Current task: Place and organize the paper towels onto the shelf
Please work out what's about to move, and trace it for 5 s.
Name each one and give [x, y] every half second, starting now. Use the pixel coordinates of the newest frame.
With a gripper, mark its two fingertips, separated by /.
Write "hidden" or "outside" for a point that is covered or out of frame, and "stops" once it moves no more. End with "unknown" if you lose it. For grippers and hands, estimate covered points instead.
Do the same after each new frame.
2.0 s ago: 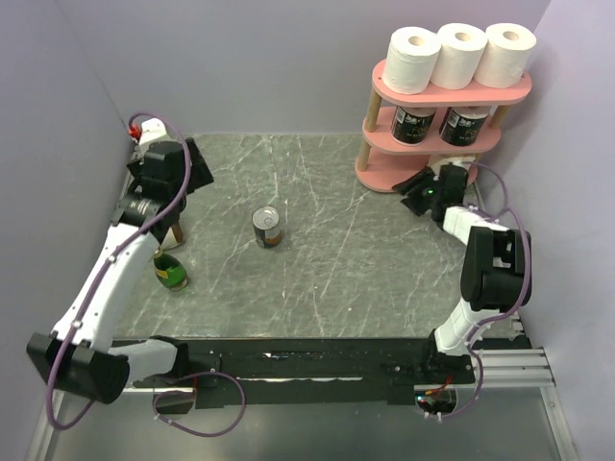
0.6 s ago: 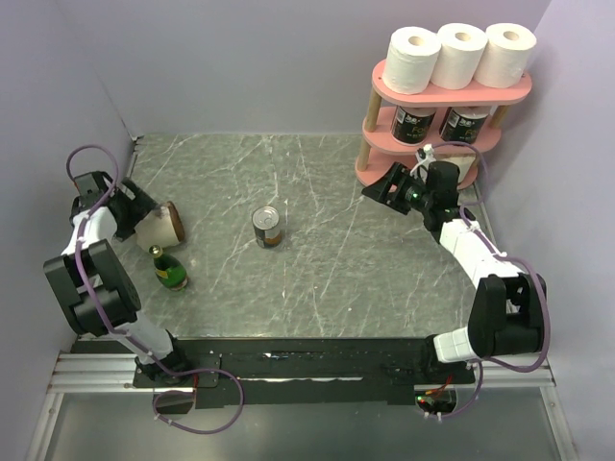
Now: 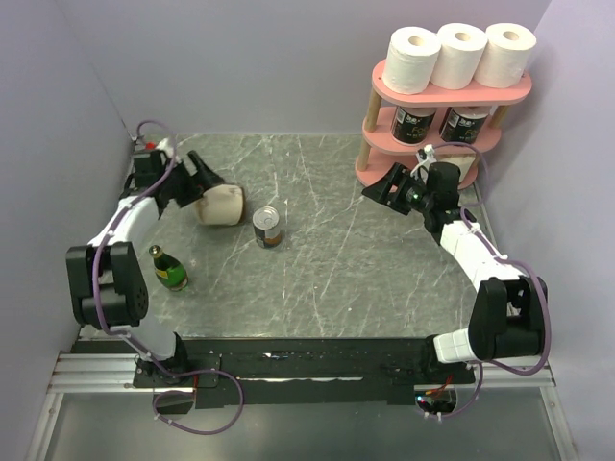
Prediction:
beige paper-wrapped roll: [220, 206] [255, 198] [264, 196] [264, 196] [287, 201] [316, 208] [334, 212] stops
robot's left gripper: [203, 194]/[223, 181] [249, 172]/[272, 165] [233, 170]/[258, 162] [235, 184]/[260, 177] [251, 192]/[268, 188] [293, 190]/[310, 190] [314, 198]/[340, 198] [305, 172]/[333, 174] [260, 186]/[291, 192] [248, 181]/[281, 186] [245, 182]/[279, 187]
robot's right gripper: [364, 191]/[380, 198] [365, 191]/[381, 198] [366, 191]/[382, 199] [366, 192]/[382, 199] [367, 192]/[383, 199] [372, 195]/[389, 203] [377, 193]/[393, 202] [360, 176]/[375, 185] [337, 199]/[356, 205] [337, 194]/[359, 198] [354, 193]/[371, 197]

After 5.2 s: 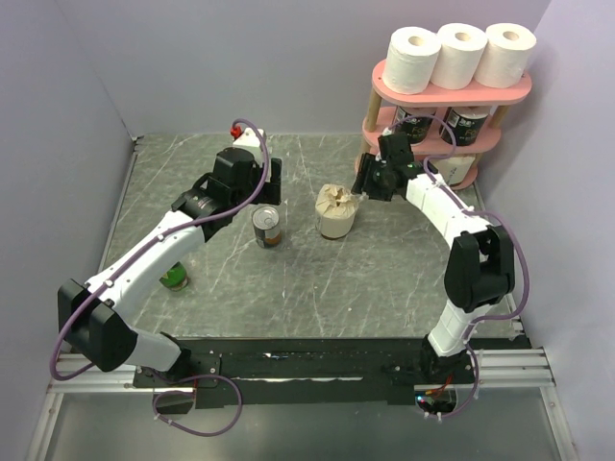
beige paper-wrapped roll: [336, 212] [340, 213] [343, 213] [355, 211] [398, 197] [404, 181] [404, 177] stops
robot's right gripper: [353, 192]/[369, 196] [342, 202]/[359, 207] [337, 207]/[353, 211] [371, 209]/[381, 213] [410, 197]/[418, 205] [413, 181]/[420, 191] [416, 176]/[421, 186] [413, 164]/[419, 180] [416, 164]/[423, 181] [414, 164]/[422, 182] [420, 174]/[423, 179]

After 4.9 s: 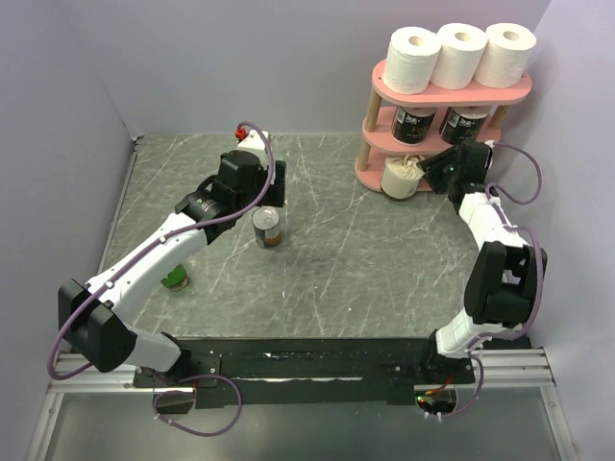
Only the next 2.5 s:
beige paper-wrapped roll: [402, 177] [403, 176] [400, 169] [397, 163] stops
robot's right gripper: [419, 165]/[425, 175] [411, 188]/[413, 192] [408, 175]/[410, 180] [405, 170]/[407, 176] [402, 176]/[408, 184] [357, 193]/[383, 195]

